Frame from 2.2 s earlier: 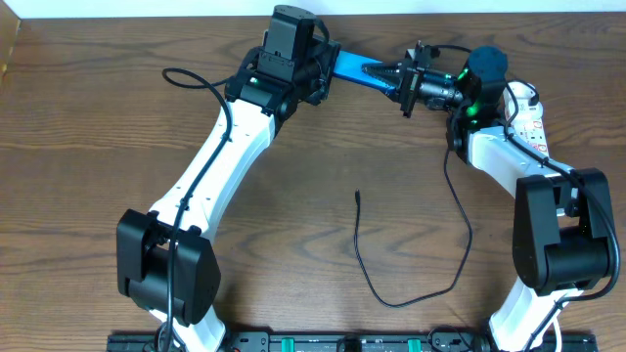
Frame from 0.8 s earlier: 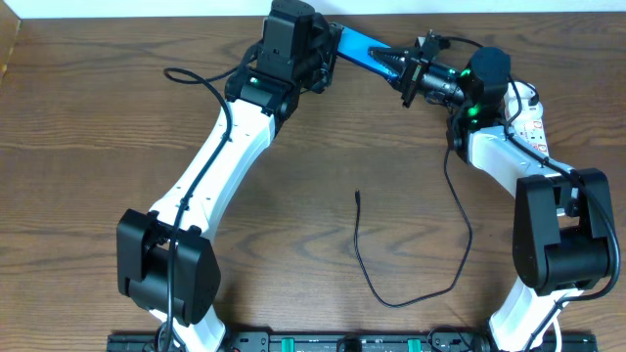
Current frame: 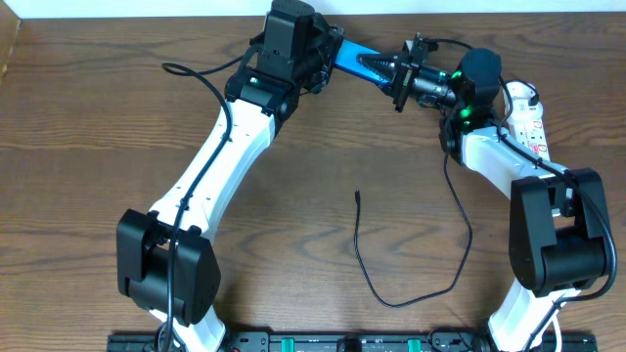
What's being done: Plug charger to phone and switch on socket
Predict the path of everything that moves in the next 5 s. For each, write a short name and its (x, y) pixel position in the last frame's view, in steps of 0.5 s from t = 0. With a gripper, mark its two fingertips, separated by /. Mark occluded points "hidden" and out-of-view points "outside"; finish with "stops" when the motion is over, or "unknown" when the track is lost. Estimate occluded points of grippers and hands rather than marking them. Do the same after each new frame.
blue-screen smartphone: (356, 60) (356, 58) (355, 56) (353, 54) (350, 53) (347, 53) (344, 54) (326, 57) (297, 63) (283, 80) (262, 86)
robot's left gripper: (331, 51)/(339, 30) (332, 48)/(337, 35) (332, 45)/(335, 37) (331, 43)/(334, 36) (332, 38)/(333, 36) (331, 39)/(332, 37) (328, 38)/(329, 36) (304, 32)/(305, 31) (279, 49)/(279, 47) (273, 58)/(274, 56) (257, 62)/(258, 61)
robot's right gripper: (358, 57)/(358, 57) (358, 56)/(358, 56) (359, 54)/(358, 54) (357, 53)/(357, 54) (357, 52)/(357, 52) (355, 52)/(353, 60) (356, 37)/(343, 81) (363, 38)/(352, 79) (362, 58)/(362, 95) (362, 77)/(374, 106) (368, 88)/(397, 114)

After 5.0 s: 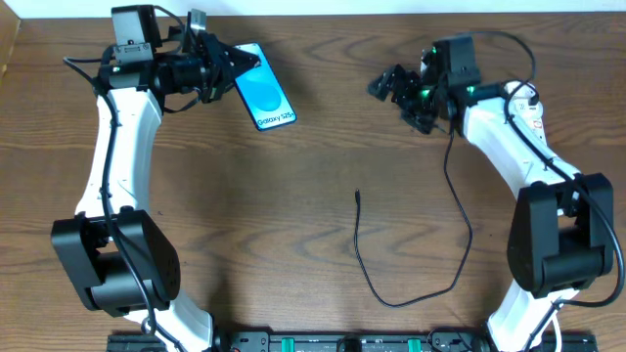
blue-screen smartphone: (262, 86) (261, 88) (261, 88) (261, 88) (261, 88) (261, 85) (261, 67) (260, 40) (258, 25) (262, 25) (267, 28)
black charger cable: (440, 210) (440, 210) (440, 210) (440, 210) (440, 210) (435, 203) (423, 188) (409, 170) (401, 157) (399, 153) (398, 152)
robot's left gripper: (257, 62)/(258, 61) (257, 62)/(258, 61) (257, 62)/(258, 61) (257, 62)/(258, 61) (257, 62)/(258, 61) (257, 62)/(258, 61) (260, 36)/(260, 35) (255, 1)/(256, 0) outside outside outside
robot's right gripper: (368, 88)/(397, 114) (346, 137)/(391, 147) (332, 191)/(377, 196) (338, 211)/(368, 213) (349, 210)/(355, 210) (357, 197)/(357, 197) (319, 162)/(319, 162) (303, 133)/(303, 133) (302, 106)/(302, 106) (303, 98)/(303, 98) (303, 97)/(303, 97)

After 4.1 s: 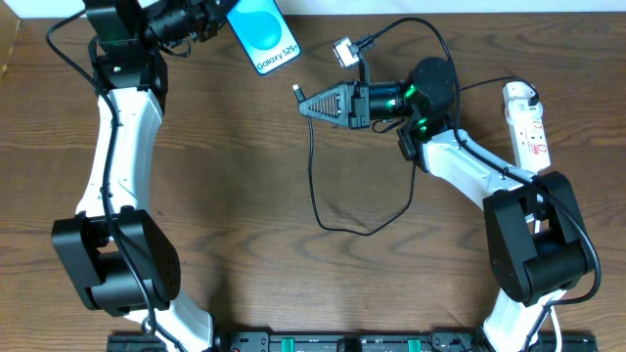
blue-screen smartphone: (258, 22) (263, 25) (268, 28) (273, 31) (276, 33) (279, 35) (284, 44) (263, 45) (248, 67) (267, 108) (312, 140)
black charger cable: (399, 154) (398, 153) (398, 151) (397, 150) (397, 150) (396, 150) (396, 154) (389, 152) (387, 160) (396, 176) (413, 193)
robot's left gripper: outside outside outside outside outside outside (284, 3)/(284, 2) (259, 2)/(259, 2) (242, 31)/(242, 30) (263, 86)/(264, 85) (321, 126)/(322, 126)
robot's right gripper: (302, 104)/(302, 104) (303, 98)/(303, 98) (303, 97)/(303, 97) (303, 97)/(303, 97) (303, 96)/(303, 96) (303, 98)/(303, 98) (303, 98)/(300, 98) (337, 70)/(333, 81) (346, 105)/(363, 126) (377, 113)/(398, 133) (392, 100)/(414, 117)

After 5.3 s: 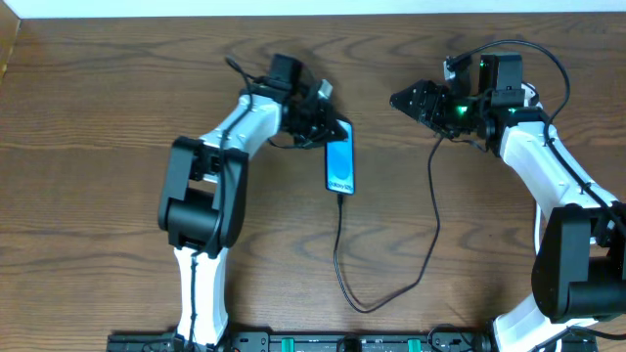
robot's left gripper: (347, 138)/(348, 138) (346, 141)/(349, 140) (341, 142)/(349, 139) (329, 143)/(345, 138) (303, 136)/(332, 127) (212, 129)/(252, 125) (180, 116)/(236, 111) stops
robot's right gripper: (392, 99)/(414, 115) (392, 100)/(414, 115) (392, 100)/(414, 116) (392, 101)/(414, 116) (392, 102)/(415, 117) (396, 101)/(426, 119) (398, 101)/(428, 119) (398, 103)/(428, 121) (400, 111)/(429, 128) (491, 86)/(544, 105) (527, 107)/(578, 118)

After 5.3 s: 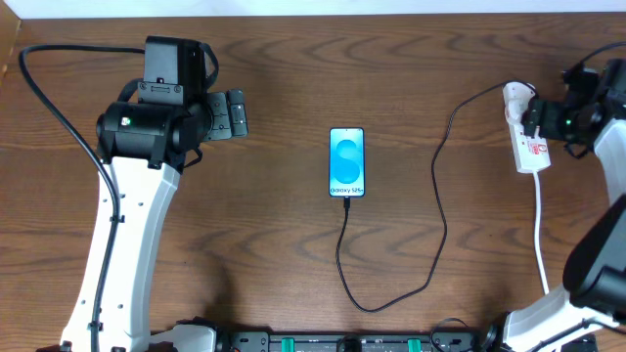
robot's right gripper: (523, 117)/(568, 123) (501, 115)/(539, 119) (501, 113)/(537, 121) (499, 114)/(537, 122) (498, 116)/(537, 123) (498, 113)/(536, 123) (498, 114)/(531, 126) (493, 119)/(529, 135) (531, 118)/(576, 143) (544, 106)/(590, 133) (544, 106)/(590, 133)

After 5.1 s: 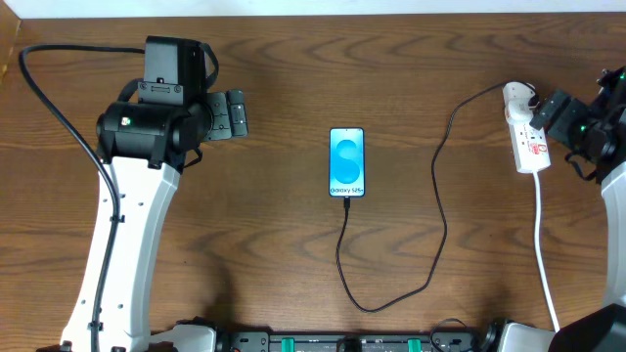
robot's left gripper: (180, 116)/(236, 111) (173, 115)/(230, 110) (147, 110)/(207, 99) (152, 157)/(208, 150) (170, 195)/(219, 187) (176, 202)/(225, 195) (181, 200)/(231, 197) stops
robot's right gripper: (544, 106)/(590, 132) (544, 106)/(590, 132) (544, 106)/(590, 132) (543, 106)/(589, 133) (543, 106)/(590, 132) (543, 106)/(590, 133) (543, 106)/(589, 133) (543, 106)/(589, 133) (543, 106)/(590, 133) (536, 102)/(584, 125) (500, 186)/(545, 201)

